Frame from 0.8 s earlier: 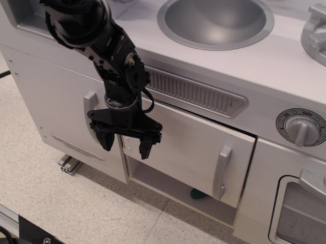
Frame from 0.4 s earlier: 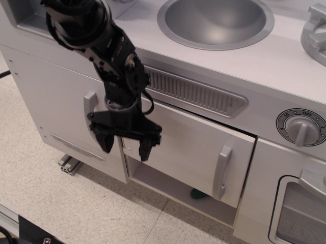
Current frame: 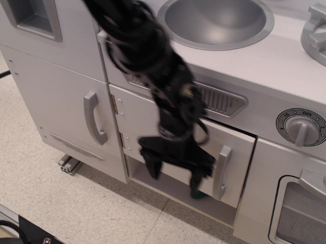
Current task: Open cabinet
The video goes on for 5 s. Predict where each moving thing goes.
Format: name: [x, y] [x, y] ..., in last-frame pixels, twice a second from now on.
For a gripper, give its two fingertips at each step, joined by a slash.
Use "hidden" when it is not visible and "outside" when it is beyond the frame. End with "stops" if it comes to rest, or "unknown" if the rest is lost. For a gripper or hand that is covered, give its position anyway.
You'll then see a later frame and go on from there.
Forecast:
white cabinet door with gray handle: [181, 147] [181, 147] [181, 147] [180, 149] [174, 157] [167, 165] [165, 166] [165, 166] [164, 167] [149, 175] [100, 186]
black robot gripper: [155, 179]/[194, 192] [185, 177]/[225, 190] [205, 175]/[239, 186] [208, 177]/[227, 185] [194, 190]/[209, 196] [172, 195]/[190, 202] [133, 167]/[172, 183] [184, 146]/[224, 160] [194, 159]/[232, 175] [170, 176]/[205, 195] [118, 175]/[149, 193]

